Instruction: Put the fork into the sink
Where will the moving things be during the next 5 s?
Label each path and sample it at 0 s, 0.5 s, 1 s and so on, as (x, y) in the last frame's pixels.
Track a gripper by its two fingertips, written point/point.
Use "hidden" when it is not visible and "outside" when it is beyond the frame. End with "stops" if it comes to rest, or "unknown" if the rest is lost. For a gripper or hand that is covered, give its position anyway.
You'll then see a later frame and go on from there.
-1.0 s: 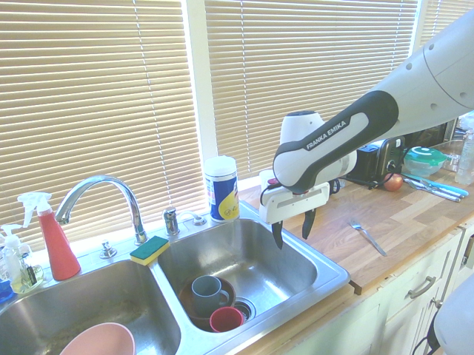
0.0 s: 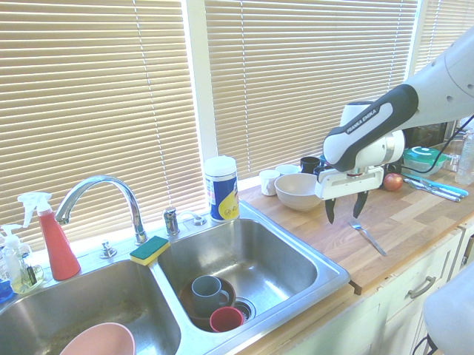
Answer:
metal fork: (367, 237) (367, 237) (367, 237) (366, 237) (365, 238) (355, 240) (314, 251) (273, 261) (252, 278) (252, 293) (252, 296)
robot gripper with black fingers: (332, 224)/(355, 218) (349, 237)/(372, 233) (350, 239)/(371, 234) (353, 238)/(368, 235) (356, 237)/(365, 235) (350, 238)/(354, 237) (310, 248)/(313, 247) (269, 259)/(273, 257) (247, 275)/(251, 274) (249, 293)/(253, 292) (248, 293)/(253, 291)

